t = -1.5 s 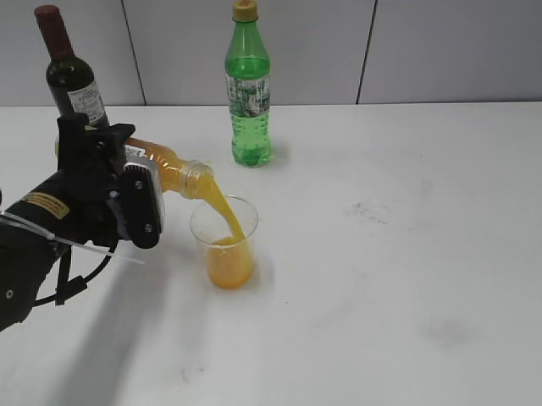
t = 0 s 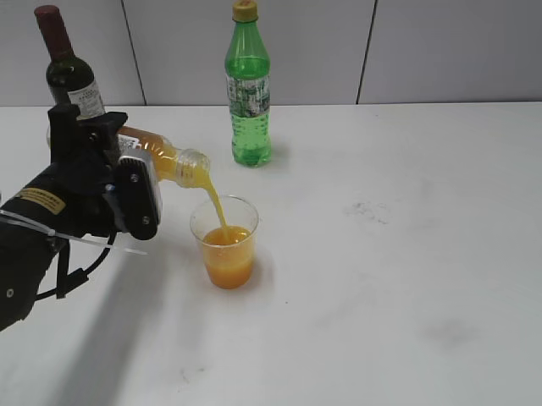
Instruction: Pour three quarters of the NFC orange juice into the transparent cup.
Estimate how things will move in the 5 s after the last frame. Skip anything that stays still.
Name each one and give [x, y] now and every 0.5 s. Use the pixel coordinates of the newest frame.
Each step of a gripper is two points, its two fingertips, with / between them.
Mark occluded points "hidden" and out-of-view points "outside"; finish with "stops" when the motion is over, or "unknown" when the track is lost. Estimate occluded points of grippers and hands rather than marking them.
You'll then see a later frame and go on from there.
NFC orange juice bottle: [124, 150] [124, 151] [124, 151] [124, 152] [125, 153] [128, 152] [132, 149] [113, 124] [123, 103] [142, 107] [150, 118]
robot's left gripper: [129, 123]/[136, 159] [131, 128]/[137, 164] [130, 125]/[136, 161] [130, 124]/[137, 160] [133, 126]/[138, 162] [136, 126]/[141, 162] [134, 126]/[156, 161] [129, 132]/[166, 149] [136, 96]/[168, 104] [159, 120]/[187, 126] [159, 120]/[193, 129]

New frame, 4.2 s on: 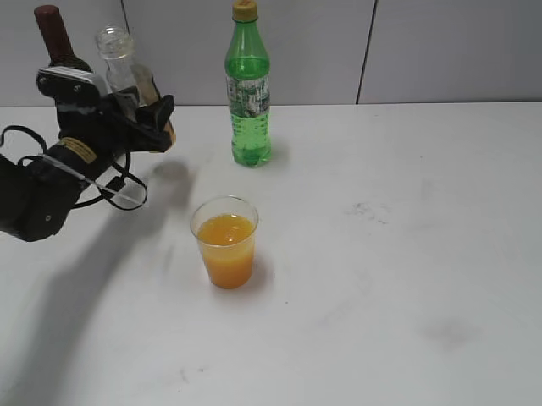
NFC orange juice bottle: [137, 96] [146, 115] [153, 117] stops
robot's left gripper: [152, 97]/[182, 105] [160, 123]/[188, 130] [155, 114]/[196, 124] [134, 33]/[182, 43] outside outside outside outside outside outside outside

